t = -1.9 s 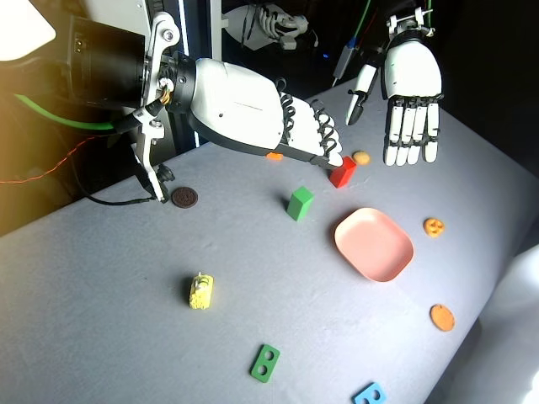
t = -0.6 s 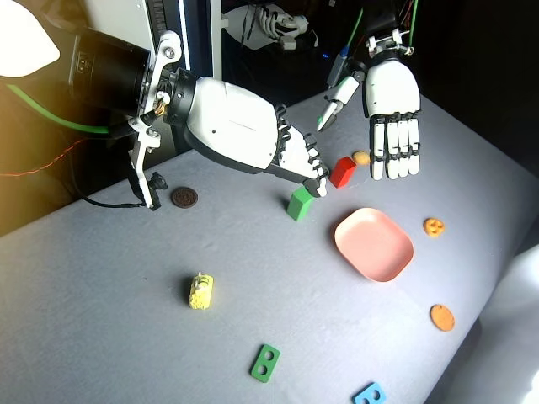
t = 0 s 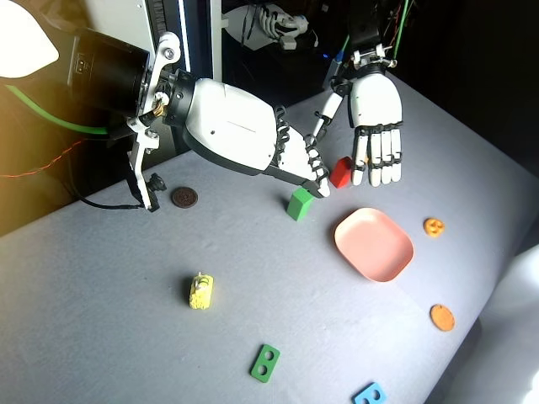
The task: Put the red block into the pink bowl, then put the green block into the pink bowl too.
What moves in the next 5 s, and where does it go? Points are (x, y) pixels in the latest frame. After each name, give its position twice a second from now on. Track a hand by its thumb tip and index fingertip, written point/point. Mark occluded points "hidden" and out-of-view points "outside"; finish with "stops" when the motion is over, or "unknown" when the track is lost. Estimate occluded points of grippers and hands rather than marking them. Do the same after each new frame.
red block: (343, 172) (343, 172) (343, 172) (343, 172) (343, 172) (342, 171) (340, 167) (359, 177) (374, 193) (384, 207) (389, 220)
right hand: (310, 146)/(356, 183) (315, 148)/(355, 185) (320, 151)/(353, 187) (327, 156)/(355, 189) (322, 159)/(351, 192) (327, 161)/(350, 188) (334, 161)/(347, 179) (353, 167)/(365, 190) (366, 184)/(381, 206) (376, 199)/(392, 220) (382, 208)/(401, 232)

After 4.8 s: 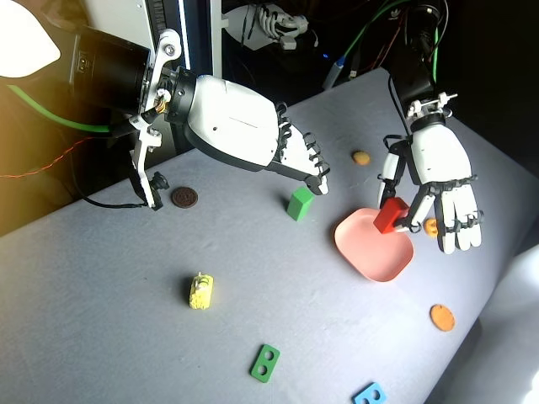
red block: (391, 215) (386, 226) (382, 236) (381, 244) (382, 249) stops
left hand: (269, 151)/(318, 162) (269, 151)/(318, 162) (269, 151)/(318, 162) (269, 151)/(318, 162) (274, 155)/(322, 166) (292, 174)/(339, 187) (298, 179)/(349, 189) (292, 192)/(342, 210) (290, 199)/(338, 224) (294, 199)/(343, 224) (296, 200)/(342, 223)
right hand: (382, 207)/(399, 229) (381, 210)/(403, 237) (380, 212)/(408, 244) (381, 196)/(423, 233) (378, 163)/(433, 204) (357, 118)/(391, 161) (329, 93)/(352, 144) (323, 85)/(344, 137) (324, 85)/(345, 137) stops

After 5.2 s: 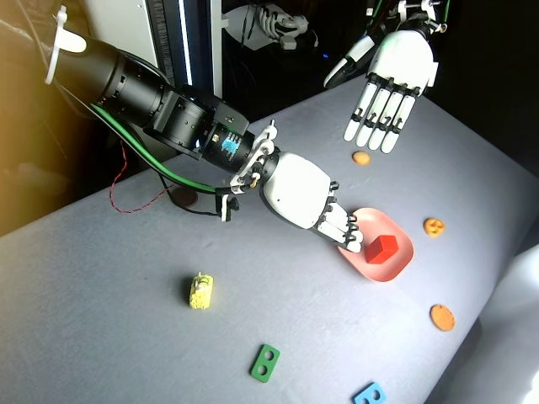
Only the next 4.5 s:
green block: hidden hidden hidden hidden hidden (383, 211) (371, 218) (368, 224) (364, 230) (361, 234)
left hand: (296, 200)/(339, 222) (296, 201)/(328, 217) (296, 201)/(317, 212) (318, 196)/(338, 206) (365, 198)/(387, 207) (379, 205)/(401, 215) (367, 212)/(388, 222) (370, 210)/(412, 219) (374, 209)/(436, 215) (376, 208)/(451, 213)
right hand: (325, 86)/(347, 139) (325, 86)/(347, 140) (322, 87)/(344, 140) (321, 89)/(342, 142) (319, 90)/(342, 143) (321, 91)/(344, 144) (321, 91)/(344, 144) (318, 92)/(340, 146) (315, 93)/(336, 147) (313, 94)/(334, 148)

